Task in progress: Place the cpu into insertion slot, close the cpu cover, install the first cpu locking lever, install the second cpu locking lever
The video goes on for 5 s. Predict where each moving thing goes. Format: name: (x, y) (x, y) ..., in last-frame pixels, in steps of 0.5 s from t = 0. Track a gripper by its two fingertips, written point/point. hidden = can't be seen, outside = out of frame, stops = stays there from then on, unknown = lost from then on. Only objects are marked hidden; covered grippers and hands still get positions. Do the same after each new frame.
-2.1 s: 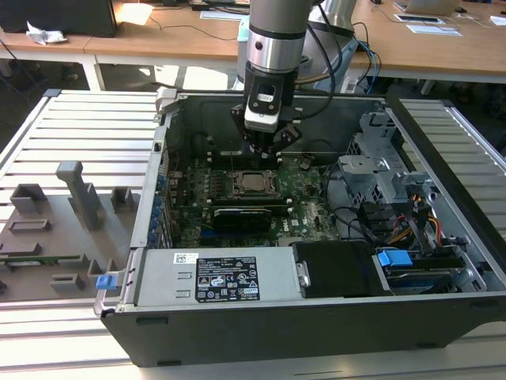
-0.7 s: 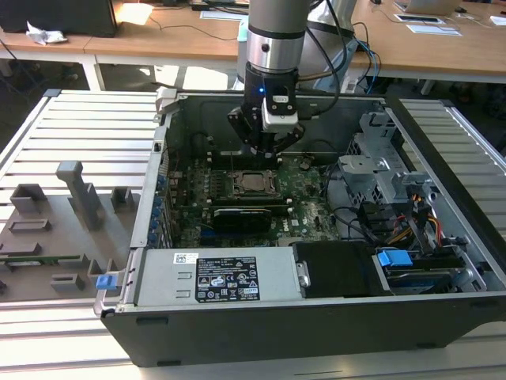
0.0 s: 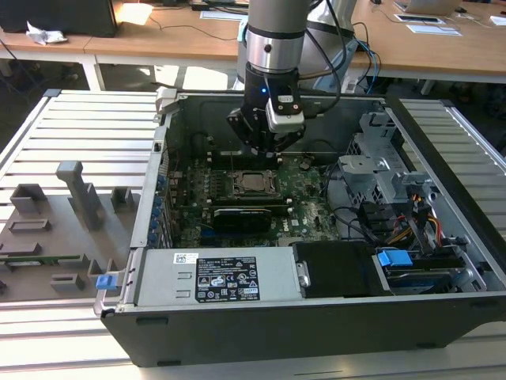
gripper: (262, 167)/(262, 167) (263, 167)/(262, 167) (263, 167)/(263, 167) (264, 167)/(263, 167) (263, 164)/(263, 164) (263, 163)/(263, 163) (263, 163)/(263, 163) (262, 163)/(262, 163) (255, 163)/(255, 163) (250, 163)/(250, 163) (245, 163)/(244, 163)

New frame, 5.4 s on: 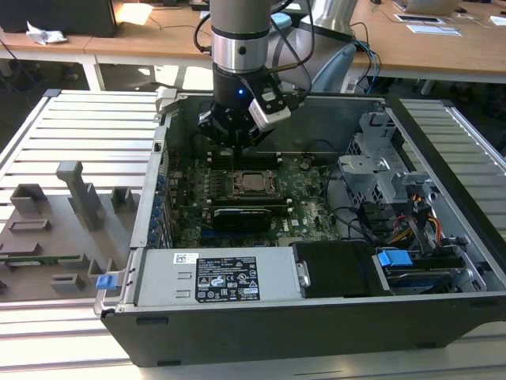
metal cpu locking lever: (232, 161) (232, 161) (232, 161) (232, 161) (232, 161) (232, 161) (232, 161) (234, 161) (243, 163) (249, 164) (249, 164)
gripper: (239, 163)/(239, 163) (237, 163)/(236, 163) (236, 163)/(236, 163) (232, 159)/(232, 159) (226, 154)/(226, 154) (225, 149)/(224, 149) (226, 149)/(226, 149) (230, 149)/(230, 149) (235, 149)/(234, 149) stops

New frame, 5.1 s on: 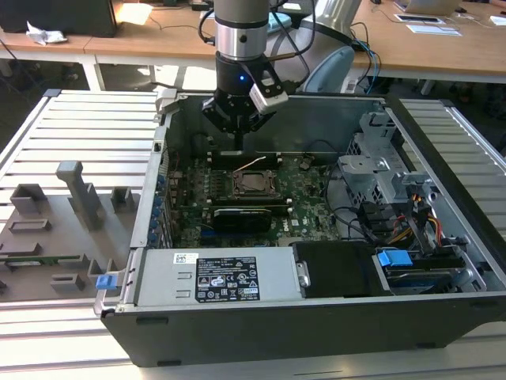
gripper: (239, 149)/(238, 149) (239, 150)/(238, 150) (238, 151)/(238, 151) (238, 153)/(238, 153) (238, 155)/(238, 155) (238, 156)/(238, 156) (238, 158)/(238, 158) (238, 159)/(238, 159) (238, 162)/(238, 162) (239, 163)/(239, 163) (244, 163)/(243, 163)

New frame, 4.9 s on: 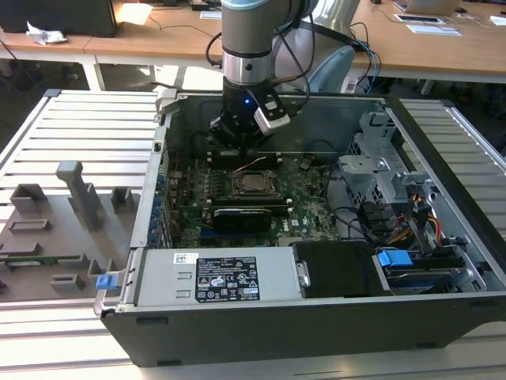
gripper: (243, 163)/(242, 163) (245, 163)/(245, 163) (247, 164)/(246, 164) (248, 165)/(248, 165) (250, 165)/(250, 165) (252, 166)/(252, 166) (255, 167)/(254, 167) (256, 168)/(256, 168) stops

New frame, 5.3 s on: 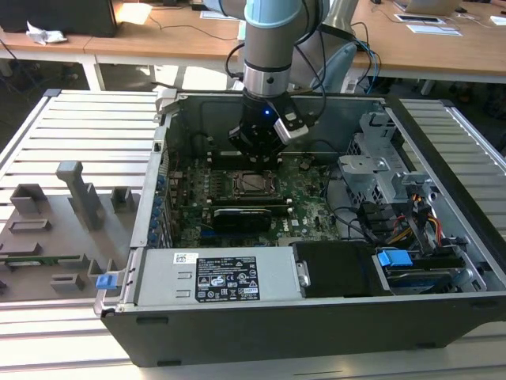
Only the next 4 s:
gripper: (259, 171)/(259, 171) (260, 169)/(259, 169) (260, 168)/(260, 168) (260, 171)/(260, 171) (261, 175)/(261, 175) (262, 181)/(261, 181) stops

